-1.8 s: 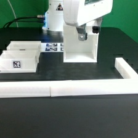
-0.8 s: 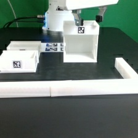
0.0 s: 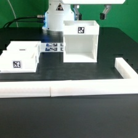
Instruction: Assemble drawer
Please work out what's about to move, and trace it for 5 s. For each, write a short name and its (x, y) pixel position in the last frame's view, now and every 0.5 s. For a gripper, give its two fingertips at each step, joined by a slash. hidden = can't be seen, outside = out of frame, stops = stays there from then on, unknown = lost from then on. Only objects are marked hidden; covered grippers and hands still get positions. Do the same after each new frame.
white drawer housing: (81, 41) (81, 41) (81, 41) (81, 41) (81, 41) (83, 46) (88, 54) (91, 57) (91, 56) (90, 55) (93, 54)
gripper: (81, 20)/(101, 19) (83, 21)/(103, 21) (86, 27)/(105, 26) (95, 27)/(97, 27) (95, 27)/(96, 27) (96, 29)/(97, 29) (105, 36)/(106, 36) (109, 40)/(110, 39) (110, 39)/(112, 39) (110, 39)/(111, 39) (112, 38)/(113, 38)

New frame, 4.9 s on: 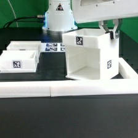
white drawer housing: (92, 55) (100, 54) (104, 54) (108, 59) (109, 60) stops
gripper: (111, 39)/(112, 39) (113, 40)/(114, 40) (115, 40)/(115, 40) (120, 48)/(121, 48) (121, 48)/(124, 49) (118, 47)/(129, 51) (107, 38)/(126, 42) (100, 31)/(121, 34) (80, 26)/(107, 25) (75, 28)/(101, 24) (38, 35)/(62, 32)

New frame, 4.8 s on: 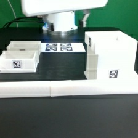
white drawer tray with knob: (19, 61) (19, 61) (19, 61) (19, 61) (19, 61) (19, 61) (19, 61) (20, 61) (21, 61) (21, 61) (26, 61)
gripper: (50, 31)/(75, 28) (37, 36)/(61, 33) (33, 37)/(56, 36) (22, 49)/(44, 48) (23, 53)/(45, 53) (26, 58)/(47, 57) (27, 62)/(47, 61) (30, 62)/(44, 61) (37, 61)/(38, 61) (37, 61)/(38, 61) (47, 58)/(48, 58)

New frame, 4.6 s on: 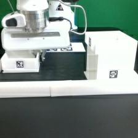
white drawer tray with knob: (22, 61) (27, 61) (33, 61) (40, 63) (46, 65) (50, 66) (51, 66) (53, 67) (54, 70) (55, 70) (59, 73)
gripper: (37, 61)/(38, 61) (48, 58)/(49, 58) (47, 58)/(48, 58) (46, 59)/(47, 59) (47, 61)/(48, 61) (46, 62)/(46, 61) (46, 63)/(46, 62) (47, 64)/(47, 64) (47, 67)/(47, 66) (48, 68)/(48, 67) (49, 69)/(49, 68)

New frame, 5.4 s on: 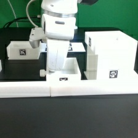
white drawer tray with knob: (63, 73) (64, 72) (66, 72) (68, 72) (71, 72) (74, 73) (74, 72) (74, 72) (74, 72) (76, 71) (78, 71)
gripper: (52, 69)/(52, 68) (55, 69)/(55, 68) (56, 69)/(56, 69) (59, 70)/(59, 69) (63, 71)/(63, 70) (63, 70)/(63, 69) (64, 69)/(64, 68) (64, 69)/(64, 68) (64, 69)/(64, 68) (66, 69)/(66, 69) (69, 69)/(69, 69)

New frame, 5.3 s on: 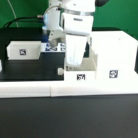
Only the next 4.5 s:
white drawer tray with knob: (80, 71) (82, 72) (81, 72) (81, 72) (81, 72) (81, 72) (81, 72) (81, 72) (85, 72) (93, 71)
gripper: (70, 69)/(70, 69) (71, 70)/(71, 69) (70, 70)/(70, 70) (70, 70)/(70, 70) (71, 69)/(70, 65) (68, 62)/(66, 53) (52, 62)/(51, 52) (45, 69)/(44, 58) (50, 74)/(50, 62) (65, 75)/(65, 63)

